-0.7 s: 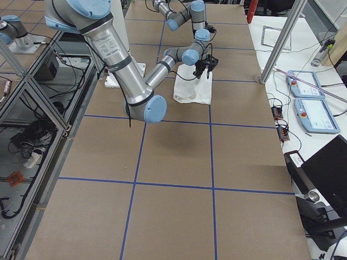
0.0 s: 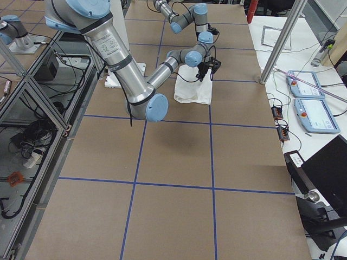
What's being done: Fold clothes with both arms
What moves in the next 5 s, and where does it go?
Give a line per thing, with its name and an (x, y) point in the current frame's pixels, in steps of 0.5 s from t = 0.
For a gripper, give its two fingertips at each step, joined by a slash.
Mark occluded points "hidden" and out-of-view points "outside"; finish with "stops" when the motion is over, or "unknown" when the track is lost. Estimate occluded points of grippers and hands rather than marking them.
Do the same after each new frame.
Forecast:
robot's left gripper: (204, 59)/(204, 59) (206, 56)/(209, 58) (208, 51)/(215, 54) (207, 45)/(213, 49) (205, 42)/(210, 46) (204, 41)/(209, 46) (204, 41)/(208, 46) (204, 41)/(208, 46) (204, 41)/(208, 46) (208, 36)/(212, 40) (217, 13)/(218, 19)
robot's right gripper: (202, 81)/(201, 82) (207, 79)/(203, 84) (207, 71)/(201, 80) (197, 72)/(195, 81) (193, 74)/(192, 83) (194, 73)/(194, 82) (199, 77)/(199, 86) (206, 81)/(206, 89) (213, 86)/(214, 94) (226, 90)/(228, 100) (240, 116)/(246, 129)

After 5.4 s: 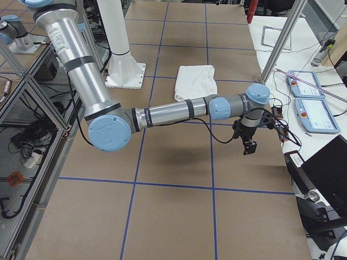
robot's left gripper: outside/(217, 6) outside outside outside stops
robot's right gripper: (236, 139)/(245, 153) (207, 165)/(213, 184) (198, 171)/(204, 190) (194, 168)/(197, 188) (195, 168)/(197, 188) (195, 168)/(197, 188) (195, 168)/(197, 188) (195, 168)/(198, 188) stops

